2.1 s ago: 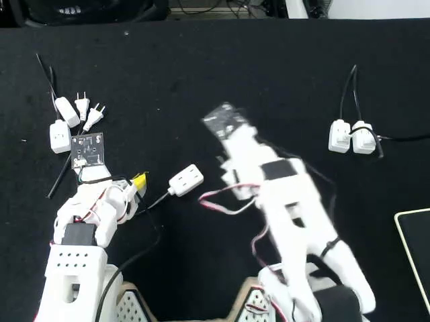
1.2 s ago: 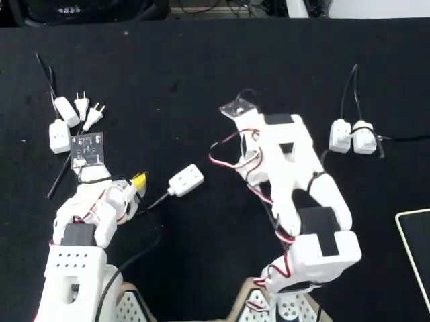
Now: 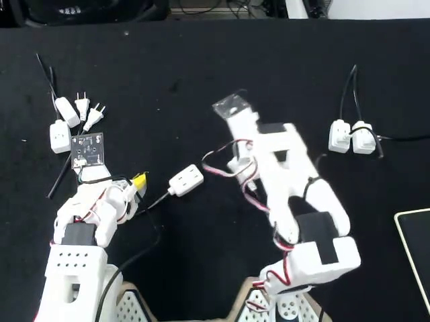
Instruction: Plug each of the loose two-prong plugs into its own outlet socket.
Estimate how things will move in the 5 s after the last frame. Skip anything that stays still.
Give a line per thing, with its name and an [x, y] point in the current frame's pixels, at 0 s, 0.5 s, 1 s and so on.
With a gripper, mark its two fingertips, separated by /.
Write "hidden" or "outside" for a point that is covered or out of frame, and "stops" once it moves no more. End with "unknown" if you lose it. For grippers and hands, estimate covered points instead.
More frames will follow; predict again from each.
left gripper: [109, 178]/[146, 172] [109, 178]/[146, 172] [109, 178]/[146, 172] [109, 178]/[146, 172] [109, 178]/[146, 172] [109, 178]/[146, 172] [109, 178]/[146, 172] [116, 177]/[153, 175] [127, 176]/[163, 179] [138, 174]/[173, 182] [134, 172]/[170, 177]
right gripper: [245, 179]/[254, 175] [235, 182]/[244, 178] [234, 183]/[242, 178] [232, 183]/[241, 179] [225, 185]/[234, 180] [211, 187]/[220, 181] [197, 190]/[205, 183] [188, 196]/[196, 189] [181, 205]/[189, 198] [175, 215]/[182, 207] [171, 211]/[180, 202]

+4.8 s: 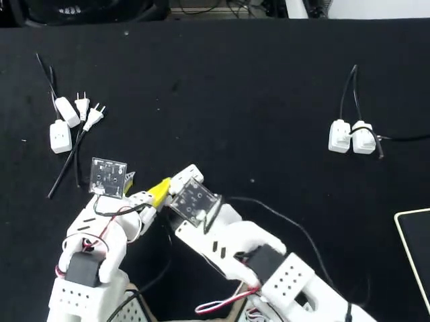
white two-prong plug with black cord: [173, 203] [176, 204] [179, 205] [179, 205] [179, 205] [179, 205] [179, 205] [179, 204] [179, 204] [194, 195] [213, 185]
left gripper: [134, 172]/[170, 178] [133, 171]/[169, 176] [136, 176]/[171, 181] [136, 176]/[171, 181] [136, 176]/[171, 181] [136, 176]/[171, 182] [136, 176]/[171, 182] [136, 176]/[171, 181] [135, 174]/[170, 179] [124, 175]/[160, 177] [108, 177]/[145, 175]
right gripper: [170, 211]/[179, 202] [171, 211]/[181, 201] [175, 213]/[185, 202] [175, 213]/[185, 202] [175, 213]/[185, 202] [175, 212]/[185, 202] [175, 211]/[185, 201] [174, 210]/[185, 200] [174, 209]/[184, 200] [188, 201]/[199, 191] [207, 188]/[217, 179]

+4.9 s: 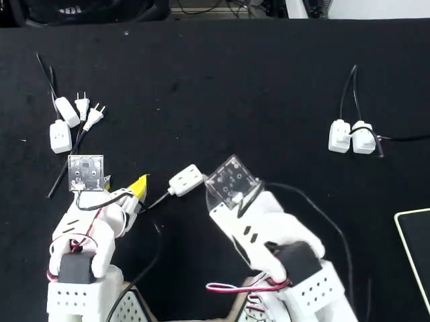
white two-prong plug with black cord: [213, 185] hidden [201, 170] [199, 168] [197, 167] [198, 170] [195, 166] [196, 167] [198, 170] [208, 172] [221, 174]
left gripper: [110, 176]/[148, 174] [97, 183]/[136, 178] [99, 187]/[137, 181] [99, 187]/[137, 181] [99, 187]/[137, 181] [99, 187]/[137, 181] [99, 187]/[137, 181] [99, 187]/[137, 181] [99, 187]/[137, 181] [100, 188]/[137, 182] [109, 189]/[144, 187]
right gripper: [208, 191]/[218, 181] [204, 177]/[214, 170] [195, 174]/[205, 168] [193, 172]/[203, 166] [191, 170]/[202, 165] [192, 173]/[203, 168] [189, 170]/[200, 164] [190, 170]/[201, 165] [192, 174]/[204, 168] [203, 176]/[214, 171] [228, 185]/[239, 180]

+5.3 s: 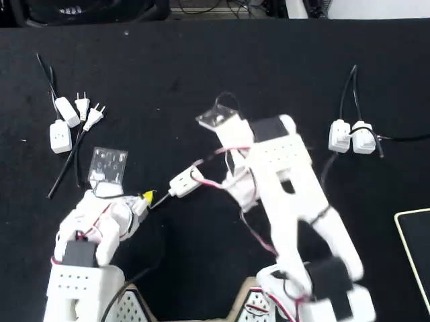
white outlet socket with black cord: [185, 182] [187, 182] [197, 177] [197, 177] [197, 177] [200, 179] [211, 199] [213, 204] [215, 205] stops
left gripper: [122, 189]/[155, 191] [148, 176]/[171, 178] [191, 197]/[208, 203] [178, 178]/[198, 181] [167, 164]/[188, 165] [176, 176]/[185, 178] [195, 195]/[201, 197] [180, 196]/[186, 198] [189, 209]/[194, 212] [181, 207]/[187, 209] [134, 206]/[140, 207]
right gripper: [247, 194]/[258, 189] [259, 205]/[269, 199] [296, 205]/[307, 203] [296, 205]/[307, 203] [296, 205]/[307, 203] [297, 206]/[307, 204] [296, 208]/[307, 206] [296, 209]/[307, 207] [296, 209]/[307, 207] [287, 208]/[298, 205] [255, 206]/[265, 201]

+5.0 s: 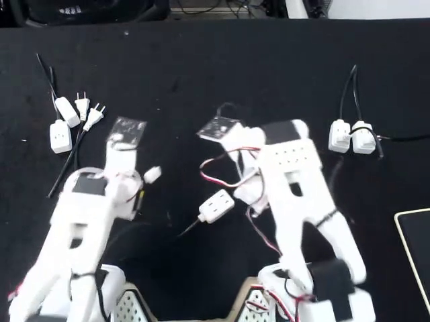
white outlet socket with black cord: [216, 207] [216, 207] [216, 207] [216, 206] [216, 204] [215, 204] [214, 204] [208, 204] [204, 205] [209, 197] [224, 179]
white two-prong plug with black cord: hidden [232, 197] [231, 194] [229, 192] [228, 191] [226, 192] [224, 192] [216, 194] [210, 196] hidden hidden
left gripper: [134, 206]/[140, 207] [128, 226]/[134, 227] [129, 227]/[134, 228] [129, 227]/[134, 229] [129, 227]/[134, 229] [129, 227]/[134, 229] [129, 227]/[134, 229] [129, 227]/[134, 229] [123, 224]/[128, 225] [112, 217]/[119, 217] [111, 213]/[118, 214]
right gripper: [255, 206]/[265, 201] [226, 201]/[238, 195] [224, 199]/[236, 193] [222, 196]/[234, 191] [222, 193]/[234, 190] [220, 194]/[232, 191] [219, 194]/[230, 191] [211, 197]/[222, 192] [205, 200]/[214, 192] [211, 195]/[216, 184] [224, 178]/[230, 168]

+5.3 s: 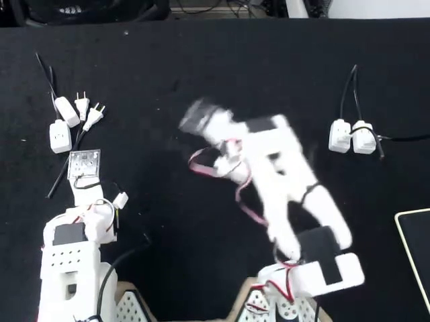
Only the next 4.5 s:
white outlet socket with black cord: [233, 168] [300, 140] [311, 139] [311, 127] [307, 109] [306, 130] stops
white two-prong plug with black cord: hidden [300, 134] [311, 132] [311, 120] [307, 103] [306, 123] [306, 123] hidden [306, 123] [306, 123]
right gripper: [231, 168]/[238, 158] [297, 134]/[308, 134] [306, 131]/[317, 133] [306, 119]/[317, 121] [302, 102]/[313, 104] [299, 121]/[314, 124] [300, 105]/[321, 109] [261, 73]/[284, 71] [203, 156]/[221, 149] [204, 178]/[221, 170]

